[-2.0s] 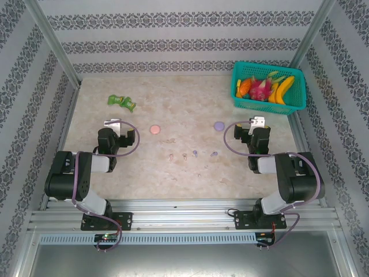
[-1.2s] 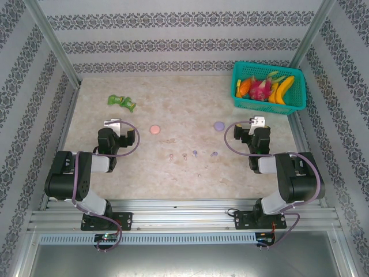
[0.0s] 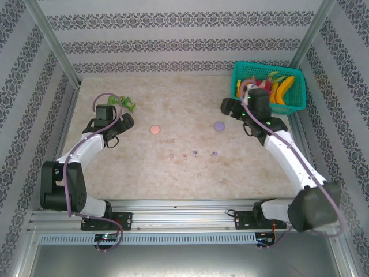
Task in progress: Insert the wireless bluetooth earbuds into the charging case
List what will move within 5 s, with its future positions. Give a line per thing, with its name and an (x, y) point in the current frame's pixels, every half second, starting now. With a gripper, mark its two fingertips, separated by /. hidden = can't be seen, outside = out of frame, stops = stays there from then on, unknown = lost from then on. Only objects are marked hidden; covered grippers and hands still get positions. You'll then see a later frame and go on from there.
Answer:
pink charging case: (155, 129) (155, 129) (155, 129) hidden hidden hidden hidden hidden hidden (179, 127) (176, 126)
robot's left gripper: (112, 130)/(129, 121) (114, 136)/(130, 124) (103, 140)/(118, 126) (102, 144)/(115, 129) (102, 144)/(115, 129) (104, 146)/(116, 131) (105, 146)/(117, 130) (115, 144)/(126, 129) (145, 139)/(156, 130) (160, 135)/(170, 129) (164, 136)/(173, 130)
robot's right gripper: (225, 103)/(241, 108) (167, 126)/(182, 124) (151, 129)/(165, 125) (148, 131)/(161, 126) (149, 131)/(162, 127) (152, 130)/(163, 127) (153, 130)/(162, 128) (164, 130)/(173, 130) (175, 121)/(183, 124) (176, 124)/(183, 129) (173, 121)/(179, 128)

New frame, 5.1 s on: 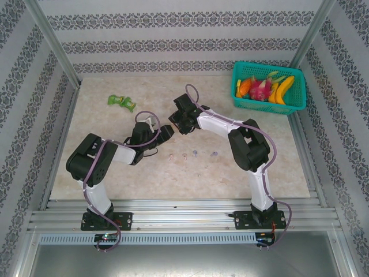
pink charging case: (176, 126) (173, 126) hidden hidden hidden hidden (182, 123) stops
robot's left gripper: (165, 135)/(173, 130) (166, 132)/(173, 127) (168, 129)/(173, 126) (170, 127)/(172, 126) (171, 129)/(173, 128) (179, 122)/(180, 121) (181, 127)/(183, 126) stops
robot's right gripper: (173, 121)/(178, 128) (170, 122)/(176, 129) (168, 121)/(174, 128) (168, 120)/(174, 127) (172, 111)/(181, 123) (193, 121)/(204, 128) (187, 120)/(196, 123) (187, 124)/(196, 128) (192, 128)/(200, 133) (188, 122)/(196, 125) (187, 122)/(194, 126)

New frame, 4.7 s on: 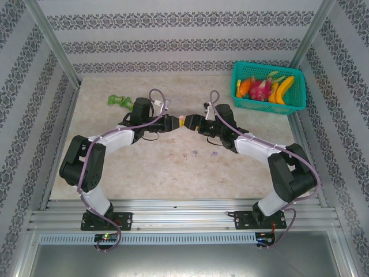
robot's right gripper: (184, 121)/(192, 124) (189, 124)/(196, 129) (190, 123)/(197, 128) (186, 117)/(193, 121) (185, 119)/(191, 123) (188, 125)/(194, 130) (193, 123)/(198, 127) (189, 122)/(192, 125) (187, 121)/(189, 124) (185, 119)/(186, 121) (185, 120)/(185, 120)

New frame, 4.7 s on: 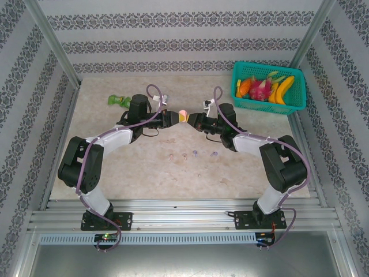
pink charging case: (183, 115) (185, 116) (188, 117) (187, 119) (185, 123) (182, 127) (182, 129) stops
robot's left gripper: (182, 119)/(184, 119) (178, 120)/(185, 118) (164, 102)/(179, 103) (156, 108)/(173, 114) (169, 124)/(178, 128) (175, 127)/(181, 130) (178, 130)/(181, 131) (178, 131)/(180, 132) stops
robot's right gripper: (185, 119)/(185, 120) (186, 121)/(186, 121) (191, 119)/(191, 119) (195, 124)/(195, 124) (189, 121)/(189, 121) (185, 126)/(185, 126) (184, 127)/(184, 127) stops

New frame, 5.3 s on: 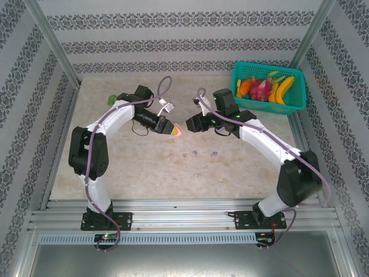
pink charging case: (178, 130) (165, 119) (156, 120) (150, 120) (156, 120) (157, 116) (156, 111) stops
robot's left gripper: (175, 133)/(176, 134) (163, 123)/(165, 124) (151, 121)/(154, 122) (150, 123)/(153, 125) (157, 123)/(159, 125) (157, 119)/(160, 122) (157, 114)/(159, 116) stops
robot's right gripper: (185, 124)/(190, 122) (195, 126)/(203, 126) (179, 144)/(189, 145) (174, 145)/(184, 146) (176, 144)/(186, 145) (176, 151)/(185, 152) (171, 154)/(179, 154) (168, 156)/(176, 156) (169, 157)/(175, 157) stops

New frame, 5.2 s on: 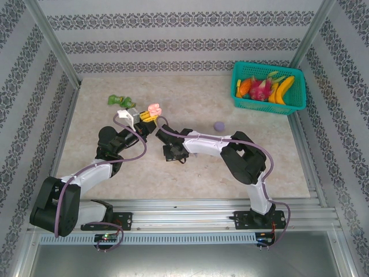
pink charging case: (155, 110) (156, 111) (157, 114) (156, 115) (154, 116) stops
robot's right gripper: (172, 156)/(174, 156) (180, 153)/(182, 153) (187, 146)/(189, 145) (188, 146)/(189, 146) (186, 145)/(190, 145) (182, 153)/(188, 152) (182, 158)/(187, 157) (183, 159)/(188, 158) (184, 158)/(188, 158) (184, 157)/(186, 157) (183, 160)/(185, 160)

